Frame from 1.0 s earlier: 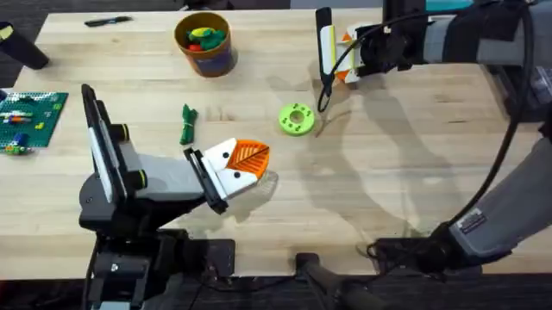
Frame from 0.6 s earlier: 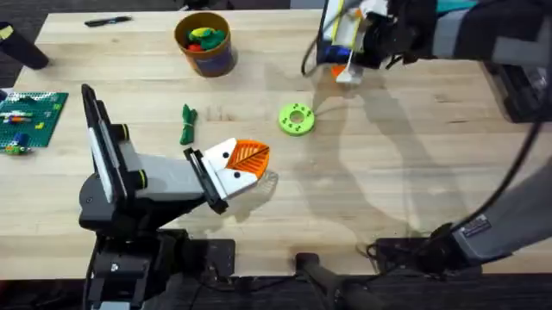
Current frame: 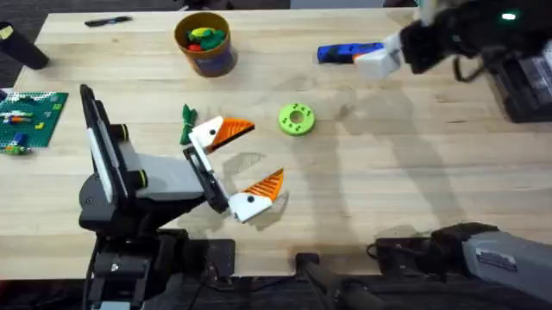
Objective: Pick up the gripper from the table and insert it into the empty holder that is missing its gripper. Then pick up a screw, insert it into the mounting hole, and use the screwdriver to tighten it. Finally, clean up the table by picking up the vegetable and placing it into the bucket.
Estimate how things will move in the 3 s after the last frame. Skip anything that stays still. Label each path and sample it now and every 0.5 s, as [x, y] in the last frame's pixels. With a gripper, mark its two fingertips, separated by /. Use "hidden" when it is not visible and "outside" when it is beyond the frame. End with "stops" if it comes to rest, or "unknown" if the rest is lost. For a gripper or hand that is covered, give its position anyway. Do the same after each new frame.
green toy vegetable bundle: [188, 125] [188, 125] [188, 125] [188, 125] [187, 125] [192, 88] [203, 28]
left gripper: [255, 126]/[284, 169] [241, 120]/[237, 153] [229, 108]/[197, 131] [224, 115]/[181, 120] [206, 132]/[180, 129] [200, 98]/[189, 96] [208, 37]/[198, 35]
right gripper: [382, 46]/[353, 59] [408, 57]/[377, 71] [430, 66]/[397, 82] [429, 73]/[396, 89] stops

